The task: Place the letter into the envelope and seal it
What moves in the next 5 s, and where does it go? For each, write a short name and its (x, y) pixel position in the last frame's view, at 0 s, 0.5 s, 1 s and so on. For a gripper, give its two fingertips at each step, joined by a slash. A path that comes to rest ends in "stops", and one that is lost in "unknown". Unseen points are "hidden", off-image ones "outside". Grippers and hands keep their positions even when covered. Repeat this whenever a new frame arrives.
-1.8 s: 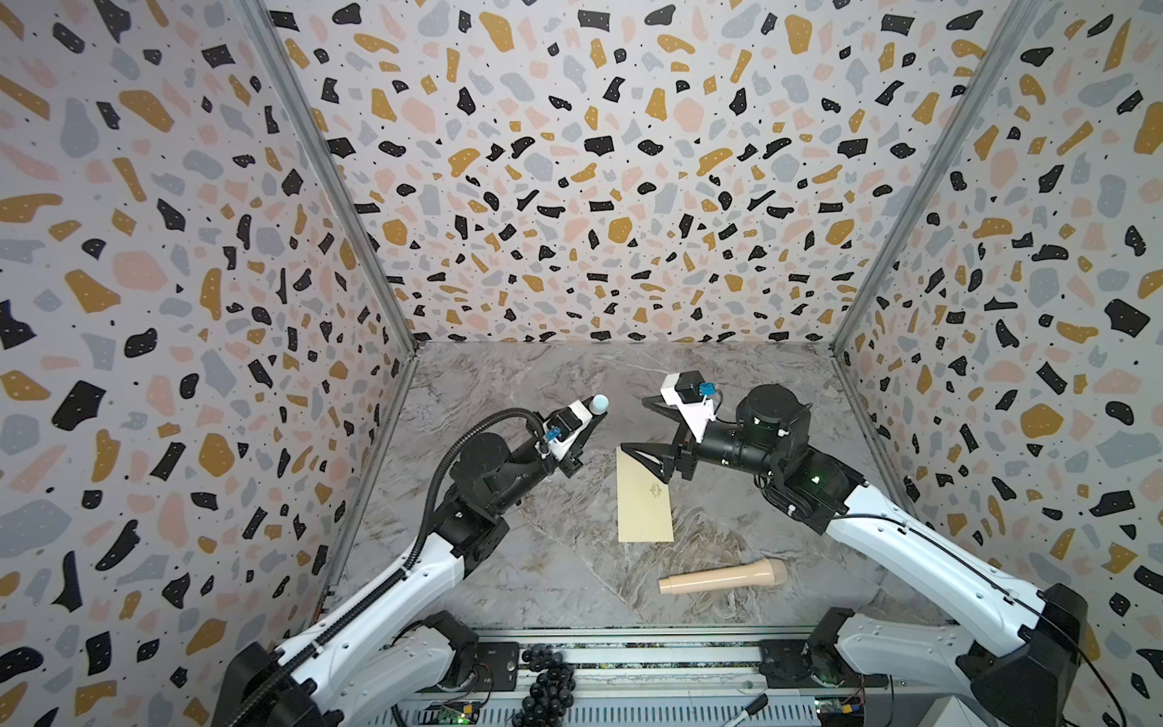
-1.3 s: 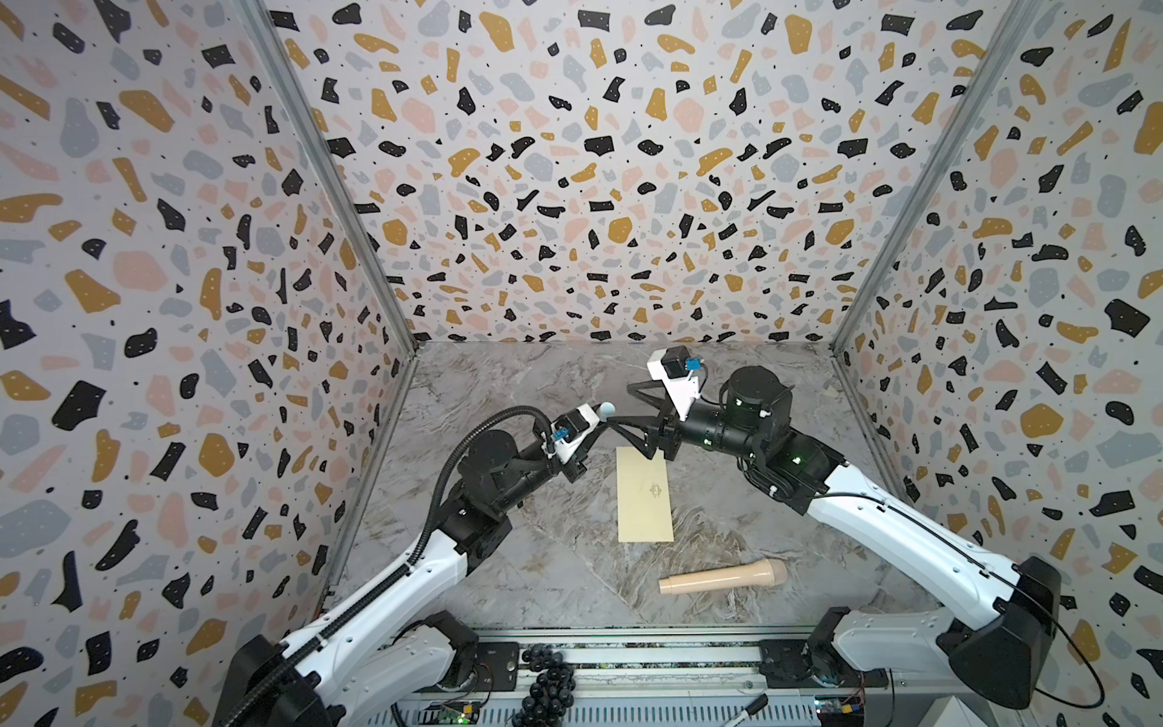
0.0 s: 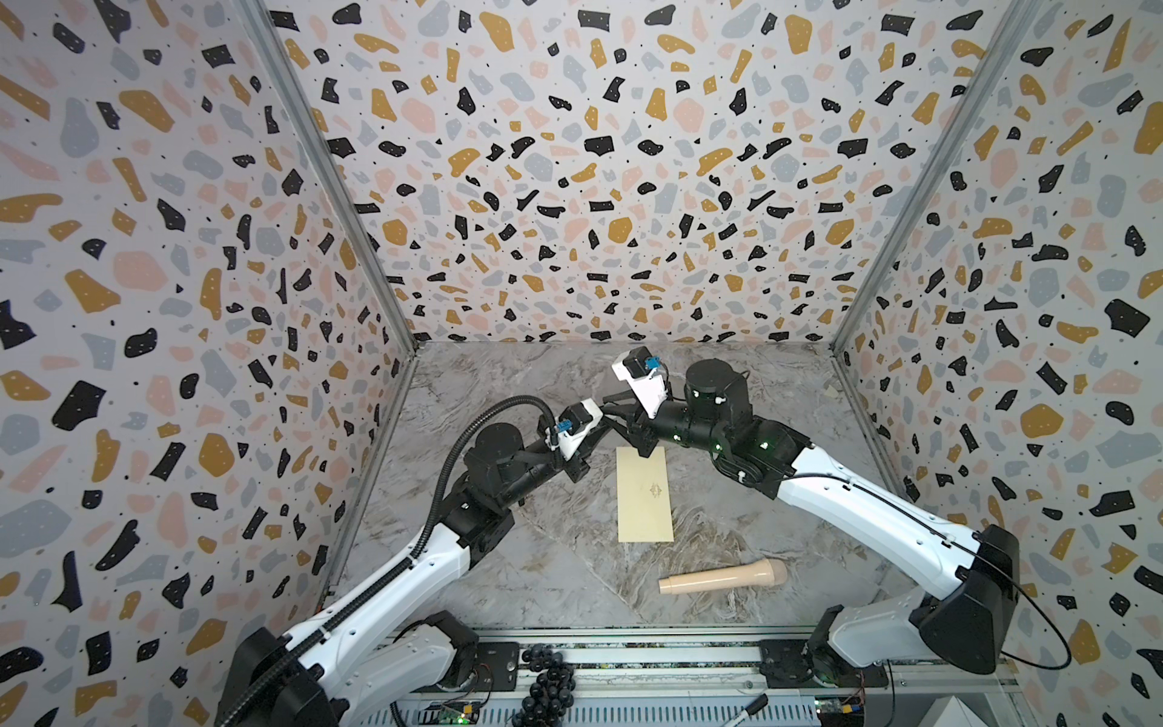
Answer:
robot's right gripper: (594, 413)/(601, 404) (606, 405)/(612, 397) (604, 409)/(610, 401) (607, 410)/(622, 388) (683, 359)/(715, 345) (719, 384)/(754, 381) (729, 397)/(761, 396) (736, 403)/(760, 401) (735, 411)/(754, 409) stops

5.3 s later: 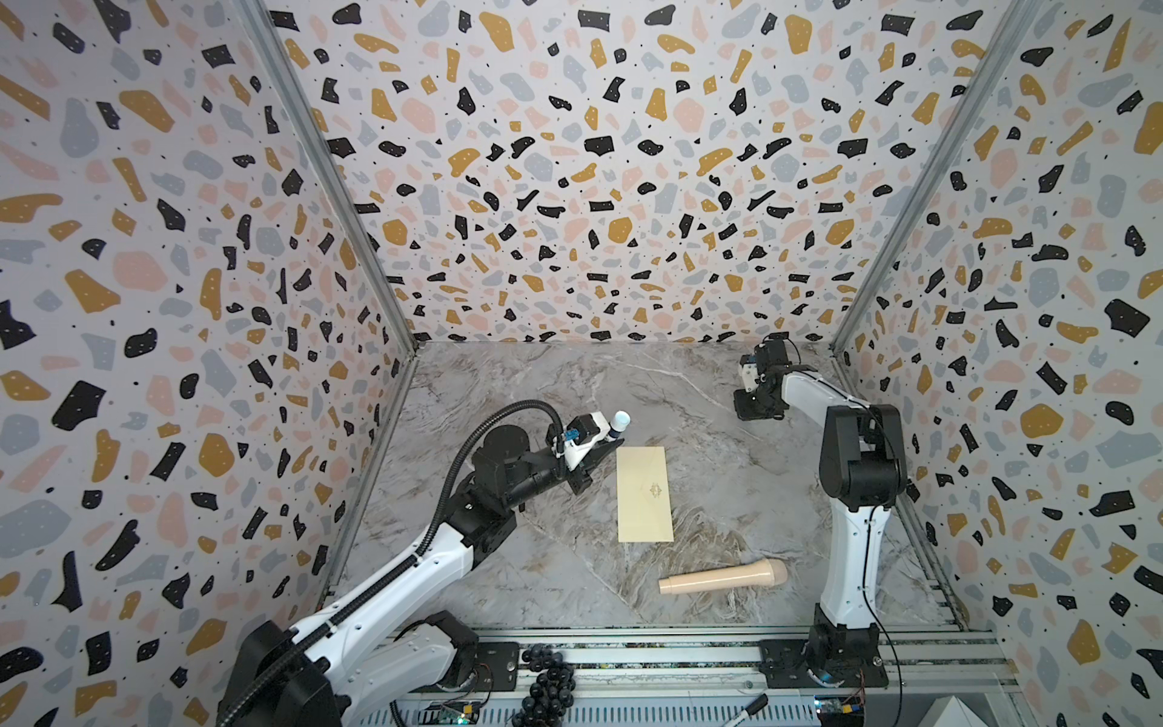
glue stick: (614, 427) (614, 427) (616, 429) (616, 429) (618, 431) (620, 433) (624, 437) (624, 443) (623, 449) stops
dark blue glue cap: hidden hidden hidden hidden hidden hidden (668, 399) (649, 422) (638, 436) (635, 442) (633, 445)
robot's left gripper: (615, 429)/(621, 439) (615, 430)/(621, 439) (616, 430)/(622, 440) (616, 431)/(622, 441) (618, 433)/(624, 443) (620, 435)/(626, 444) (624, 439)/(629, 450) (625, 446)/(629, 456) (625, 450)/(629, 460) (625, 457)/(629, 468) (625, 462)/(628, 472)
robot's right gripper: (739, 413)/(748, 412) (737, 413)/(750, 413) (738, 413)/(749, 412) (739, 413)/(748, 412) (738, 363)/(748, 362) (696, 367)/(701, 364) (666, 404)/(669, 397) (641, 436)/(643, 428) (639, 442)/(640, 434) (633, 449)/(635, 439) (629, 456)/(631, 445)

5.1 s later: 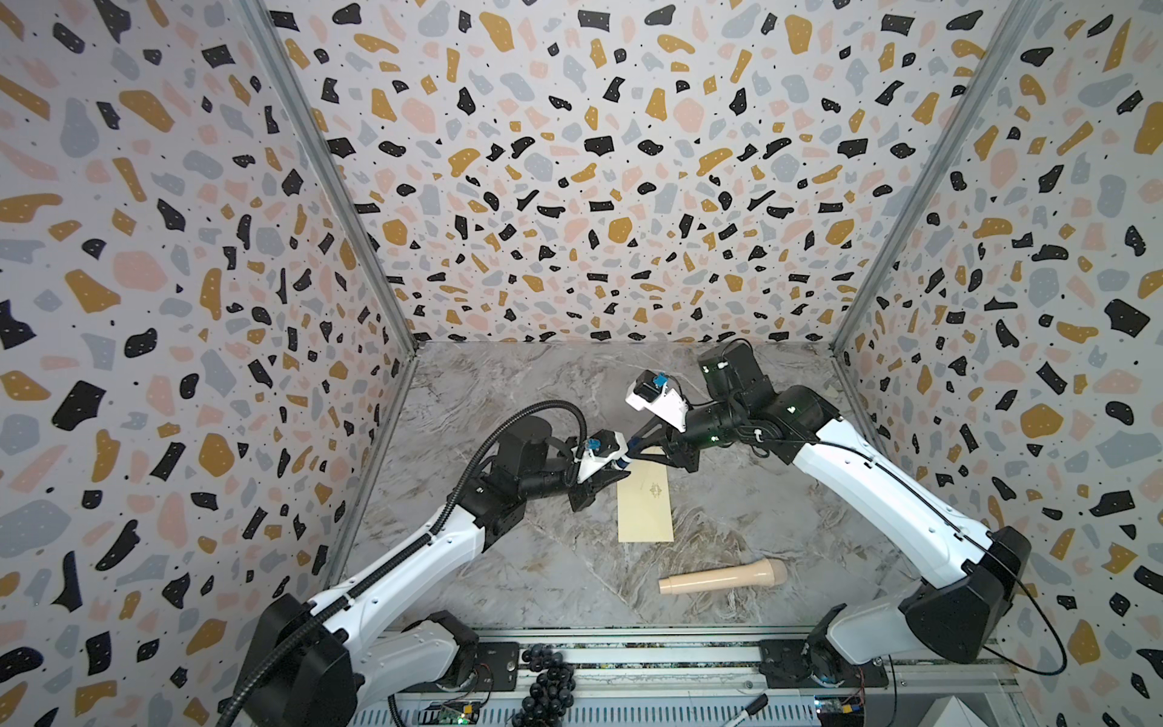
glue stick: (620, 456) (618, 456) (613, 468) (606, 484) (603, 485) (603, 470) (609, 429) (598, 371) (547, 369) (534, 406) (532, 422)
dark blue glue cap: (632, 445) (631, 445) (623, 459) (614, 476) (611, 478) (611, 461) (616, 416) (602, 358) (547, 356) hidden hidden
robot's left gripper: (625, 462)/(628, 472) (624, 461)/(628, 471) (617, 475)/(621, 485) (605, 493)/(610, 502) (600, 498)/(605, 507) (601, 490)/(606, 499) (614, 428)/(621, 437) (600, 378)/(608, 383) (549, 382)/(557, 382) (531, 416)/(539, 416) (529, 427)/(537, 428)
robot's right gripper: (629, 456)/(631, 445) (626, 457)/(628, 446) (620, 474)/(623, 464) (607, 493)/(610, 484) (599, 501)/(603, 493) (597, 488)/(601, 479) (610, 423)/(617, 407) (670, 416)/(694, 387) (683, 433)/(709, 410) stops

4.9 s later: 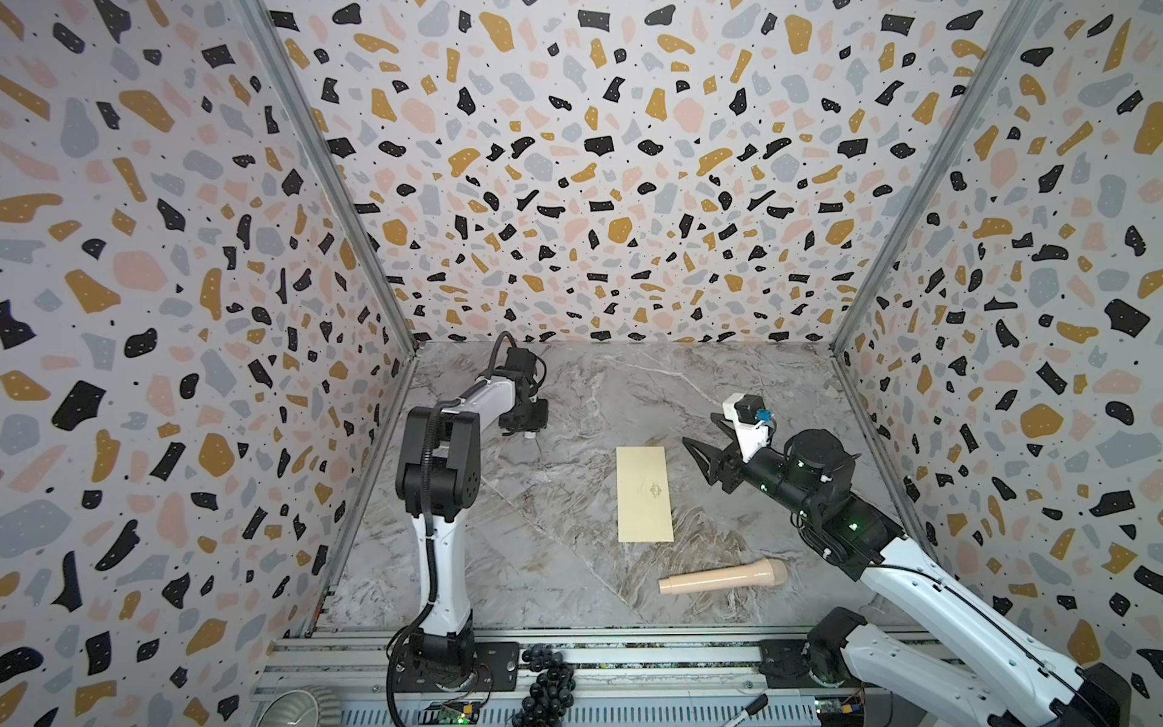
robot's left gripper: (530, 427)/(538, 427) (527, 427)/(536, 427) (524, 425)/(539, 426) (519, 423)/(545, 423) (509, 391)/(549, 391) (456, 366)/(509, 364) (427, 429)/(477, 417) (425, 442)/(473, 427) (427, 470)/(474, 455) (439, 458)/(487, 449) (440, 458)/(487, 449)
robot's right gripper: (684, 439)/(710, 417) (685, 441)/(711, 420) (686, 440)/(712, 420) (686, 441)/(711, 420) (686, 442)/(719, 418) (727, 419)/(770, 407) (780, 438)/(826, 448) (779, 449)/(824, 459) (763, 447)/(810, 448) stops

